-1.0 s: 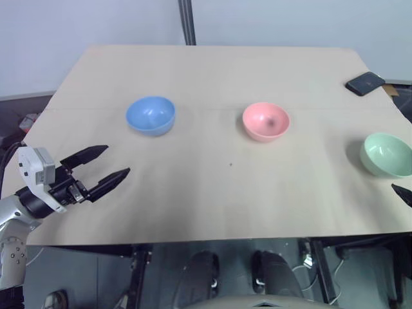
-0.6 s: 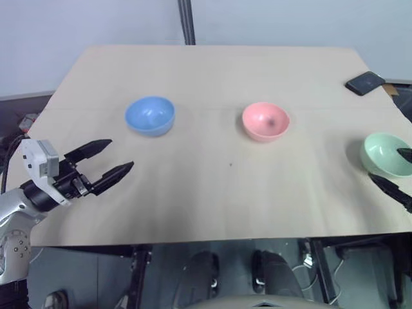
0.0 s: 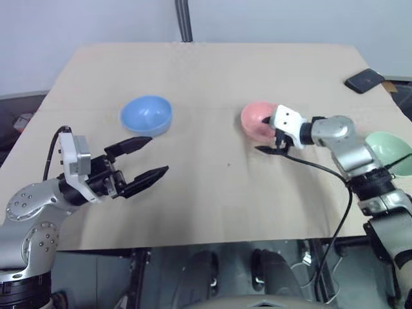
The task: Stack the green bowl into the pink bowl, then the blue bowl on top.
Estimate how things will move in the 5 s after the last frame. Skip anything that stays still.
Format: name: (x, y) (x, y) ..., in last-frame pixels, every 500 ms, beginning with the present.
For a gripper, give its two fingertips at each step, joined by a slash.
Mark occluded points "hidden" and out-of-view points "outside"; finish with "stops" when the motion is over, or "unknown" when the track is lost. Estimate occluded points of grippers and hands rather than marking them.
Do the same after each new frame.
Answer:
pink bowl: (266, 122) (260, 119) (245, 159) (245, 162) stops
green bowl: (387, 155) (383, 152) (383, 152) (387, 154) (387, 154) (387, 153) (341, 136) (264, 131) (248, 162) stops
blue bowl: (146, 116) (144, 117) (144, 117) (149, 116) (149, 116) (149, 116) (149, 116) (149, 116) (149, 116) (146, 115) (173, 112)
left gripper: (153, 138)/(169, 167) (151, 143)/(170, 169) (151, 138)/(173, 159) (180, 142)/(190, 172) (208, 138)/(209, 175) (208, 140)/(211, 176) (191, 133)/(200, 163) (164, 125)/(184, 145) (151, 120)/(176, 135) (154, 119)/(169, 127) (179, 126)/(190, 133)
right gripper: (254, 147)/(261, 120) (254, 140)/(264, 129) (245, 184)/(250, 173) (261, 182)/(269, 151) (329, 155)/(358, 141) (346, 158)/(369, 145) (316, 147)/(326, 142) (249, 151)/(259, 136) (241, 171)/(248, 133) (258, 159)/(273, 125) (273, 156)/(292, 125)

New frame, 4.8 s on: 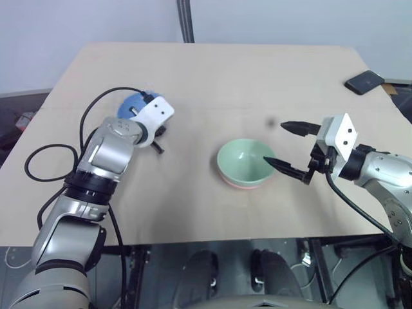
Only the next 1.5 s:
blue bowl: (142, 113) (219, 112) (255, 158) (248, 158)
left gripper: (154, 124)/(165, 128) (215, 129)/(228, 140) (247, 130)/(244, 165) (177, 132)/(197, 154)
right gripper: (263, 157)/(280, 124) (289, 153)/(310, 126) (287, 153)/(309, 127) (297, 173)/(313, 148)

